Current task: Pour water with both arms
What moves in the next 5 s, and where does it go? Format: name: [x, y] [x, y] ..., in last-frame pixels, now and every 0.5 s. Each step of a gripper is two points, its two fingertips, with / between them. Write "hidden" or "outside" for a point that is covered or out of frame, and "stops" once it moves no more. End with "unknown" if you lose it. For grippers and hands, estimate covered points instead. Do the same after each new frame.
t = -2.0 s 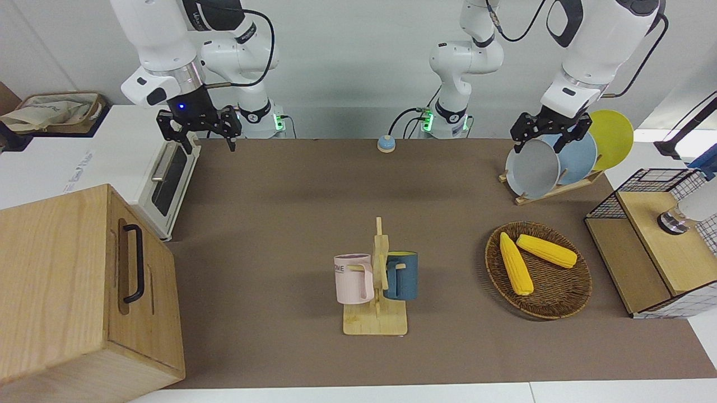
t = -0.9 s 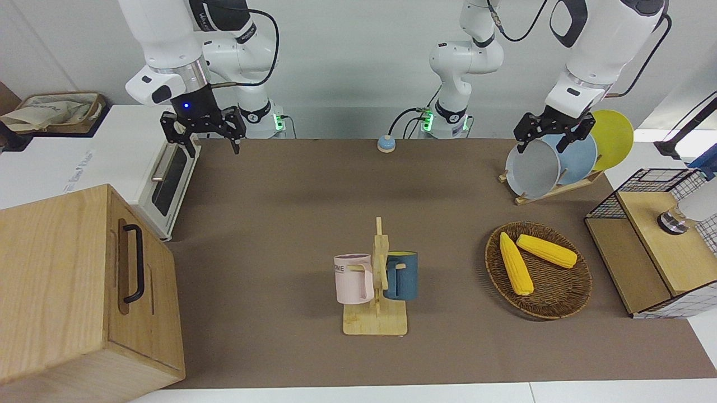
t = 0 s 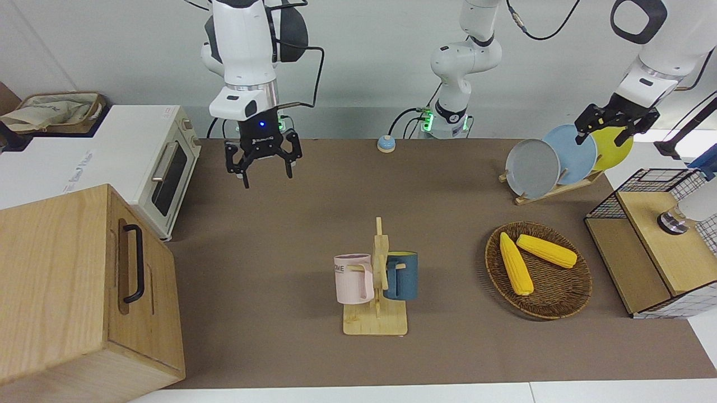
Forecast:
left gripper: [247, 188]/[290, 178] [277, 212]/[313, 199] [300, 232]/[331, 217] [314, 244]/[342, 228] [317, 251]/[344, 233] [322, 258]/[345, 241] [328, 266]/[347, 249] [333, 273]/[348, 257] [334, 273]/[345, 260] stops
right gripper: [578, 143]/[617, 146] [616, 138]/[657, 142] [638, 139]/[681, 141] [657, 144]/[699, 143] [670, 148]/[710, 150] [673, 167]/[712, 166] [674, 188]/[712, 183] [674, 207]/[712, 199] [674, 210]/[709, 201] stops

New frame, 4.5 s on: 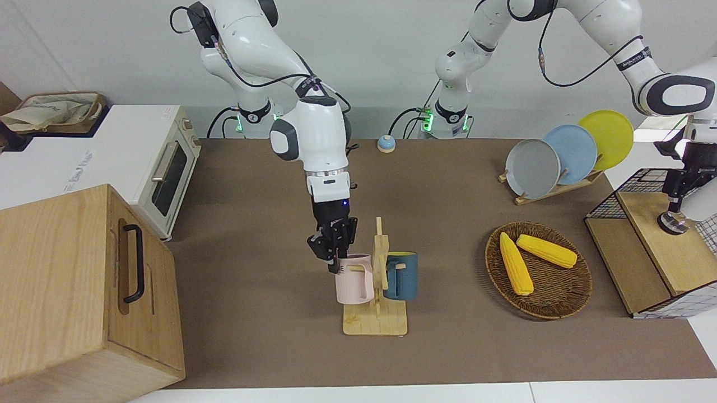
pink mug: [354, 279] [354, 278] [354, 277] [354, 276] [353, 276] [353, 275] [353, 275] [352, 275] [349, 274] [345, 272] [335, 269]
left gripper: [335, 273]/[342, 263] [335, 274]/[341, 263] [336, 274]/[341, 264] [336, 274]/[341, 264] [335, 275]/[340, 264] [335, 275]/[339, 264] [335, 275]/[339, 264] [333, 274]/[339, 264] [331, 274]/[336, 263] [327, 271]/[332, 261] [317, 269]/[323, 258]

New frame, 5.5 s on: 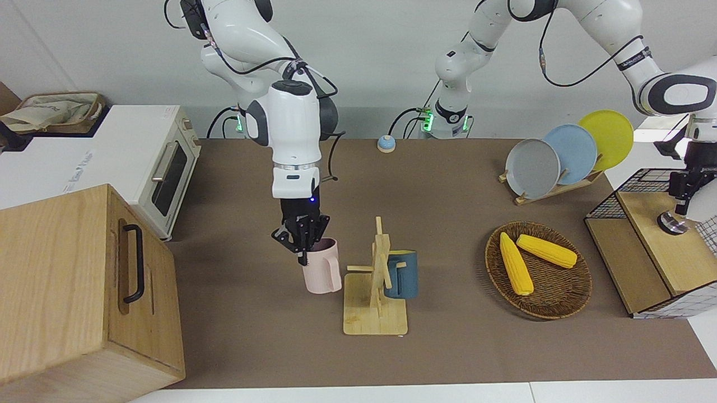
pink mug: [322, 266] [304, 246] [286, 226] [283, 206] [335, 182] [384, 164] [411, 167] [421, 177] [432, 186] [438, 194] [439, 199]
white bottle with metal cap: [697, 206] [697, 207] [697, 208] [696, 205] [694, 190] [687, 175] [658, 164] [626, 158] [595, 153] [566, 149] [554, 149]
left gripper: [304, 265]/[309, 254] [284, 245]/[290, 235] [264, 225]/[272, 217] [260, 204]/[268, 196] [315, 178]/[324, 171] [365, 158]/[375, 151] [395, 160]/[404, 154] [406, 171]/[416, 165] [417, 181]/[427, 176] [425, 190]/[435, 185] [427, 194]/[437, 190]
right gripper: [680, 215]/[702, 204] [680, 216]/[702, 205] [680, 217]/[702, 205] [679, 214]/[702, 203] [676, 199]/[700, 189] [665, 185]/[691, 175] [627, 178]/[659, 168] [597, 171]/[629, 164] [568, 165]/[600, 159] [542, 160]/[573, 156] [530, 158]/[561, 156]

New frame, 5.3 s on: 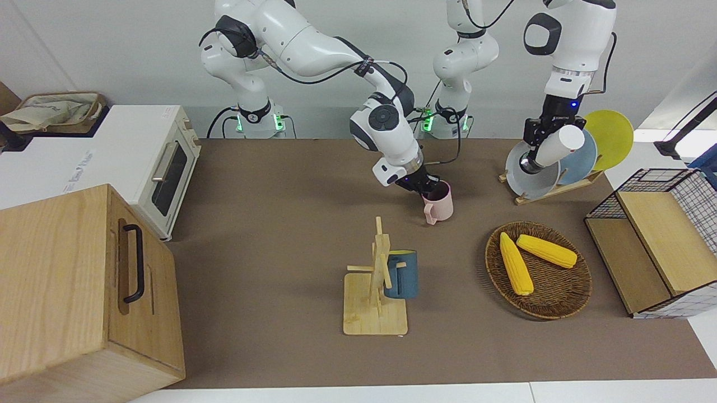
white bottle with metal cap: [553, 149] [544, 150] [535, 151] [523, 152] [511, 154] [494, 157] [483, 158] [472, 158] [463, 160] [461, 163] [455, 167]
left gripper: [427, 196]/[437, 191] [422, 195]/[440, 190] [417, 194]/[443, 190] [402, 192]/[434, 190] [381, 190]/[417, 190] [300, 198]/[340, 190] [256, 193]/[298, 188] [214, 188]/[258, 185] [183, 182]/[229, 181] [182, 175]/[228, 175] [180, 173]/[226, 173]
right gripper: [530, 158]/[560, 156] [521, 157]/[551, 157] [512, 157]/[541, 157] [502, 156]/[531, 159] [491, 156]/[520, 160] [475, 157]/[505, 161] [465, 157]/[495, 162] [456, 158]/[485, 162] [449, 158]/[478, 163] [446, 161]/[475, 164] [442, 164]/[469, 167]

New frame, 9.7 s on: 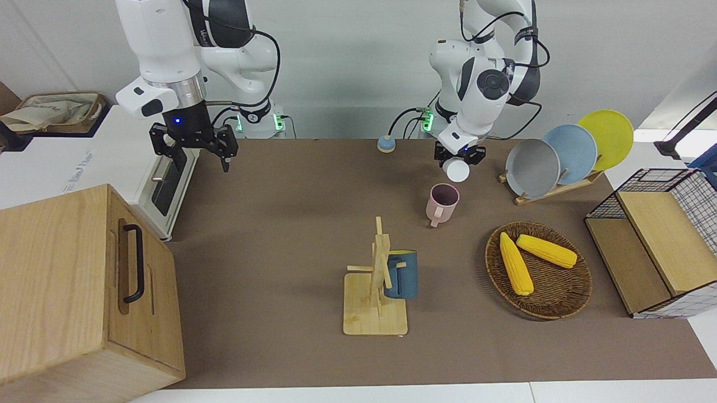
white bottle with metal cap: [455, 168] [464, 165] [491, 169] [517, 173] [576, 168] [643, 164] [683, 165] [702, 174] [711, 190] [709, 207] [701, 212]
right gripper: [440, 165]/[468, 168] [448, 164]/[477, 167] [472, 174]/[501, 172] [497, 185]/[526, 177] [552, 183]/[582, 172] [617, 181]/[646, 165] [661, 179]/[689, 164] [683, 185]/[708, 171] [695, 198]/[716, 185] [692, 214]/[713, 202] [685, 219]/[707, 208]

